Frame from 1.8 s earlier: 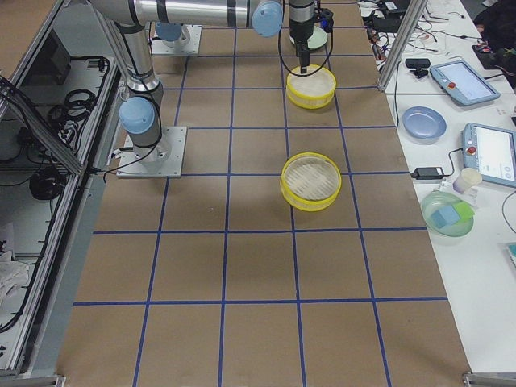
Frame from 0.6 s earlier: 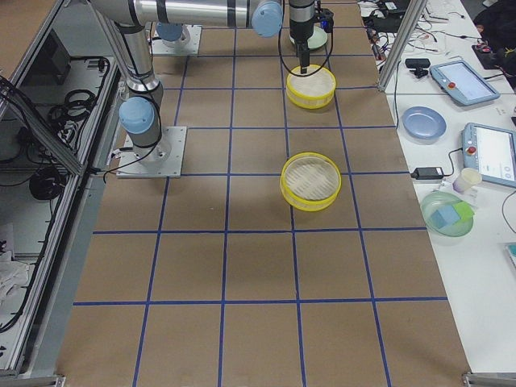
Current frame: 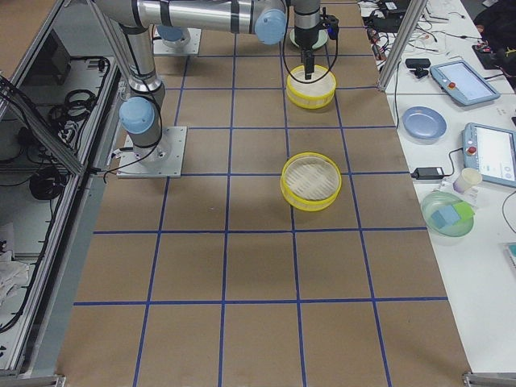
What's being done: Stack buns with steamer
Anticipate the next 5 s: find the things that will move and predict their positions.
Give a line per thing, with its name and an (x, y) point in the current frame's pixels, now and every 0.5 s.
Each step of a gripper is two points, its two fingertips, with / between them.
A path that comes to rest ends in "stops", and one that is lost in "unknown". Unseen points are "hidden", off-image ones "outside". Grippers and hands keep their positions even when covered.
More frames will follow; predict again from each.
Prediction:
yellow steamer tray: (310, 181) (310, 181) (310, 181) (310, 181) (310, 181) (309, 179) (307, 173) (310, 137) (311, 103) (311, 74) (312, 75)
white bun: hidden hidden hidden (311, 40) (321, 42) (321, 51) (315, 66) hidden hidden hidden hidden
robot's left gripper: (303, 9)/(307, 19) (303, 22)/(307, 32) (302, 32)/(307, 39) (308, 36)/(310, 38) (322, 35)/(324, 35) (323, 57)/(324, 57) (314, 68)/(319, 70) (311, 64)/(323, 67) (316, 41)/(322, 47) (313, 22)/(312, 33) (314, 20)/(309, 31)
robot's right gripper: (305, 63)/(308, 79) (320, 107)/(326, 125) (324, 152)/(333, 171) (323, 178)/(331, 198) (318, 194)/(325, 212) (317, 203)/(320, 209) (318, 196)/(318, 197) (320, 157)/(320, 158) (318, 118)/(318, 120) (311, 86)/(311, 87) (309, 87)/(309, 88)

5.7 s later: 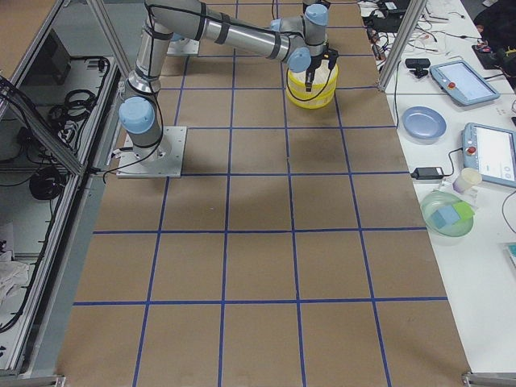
robot's left gripper: (313, 28)/(308, 37) (314, 30)/(313, 31) (320, 21)/(320, 22) (326, 24)/(327, 25) (324, 38)/(325, 38) (321, 50)/(322, 50) (318, 51)/(327, 50) (315, 37)/(323, 39) (304, 4)/(308, 12) outside outside
robot's right gripper: (309, 90)/(309, 91) (311, 89)/(310, 90) (311, 89)/(311, 91) (317, 81)/(315, 92) (317, 72)/(317, 89) (307, 63)/(309, 80) (305, 62)/(307, 80) (305, 63)/(307, 80) (305, 63)/(307, 80) (305, 61)/(308, 78) (300, 52)/(302, 69)

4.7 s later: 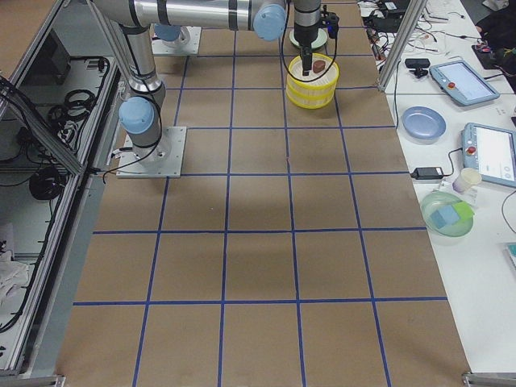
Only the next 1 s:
robot's right gripper: (304, 58)/(306, 75) (296, 48)/(297, 65) (292, 45)/(294, 61)

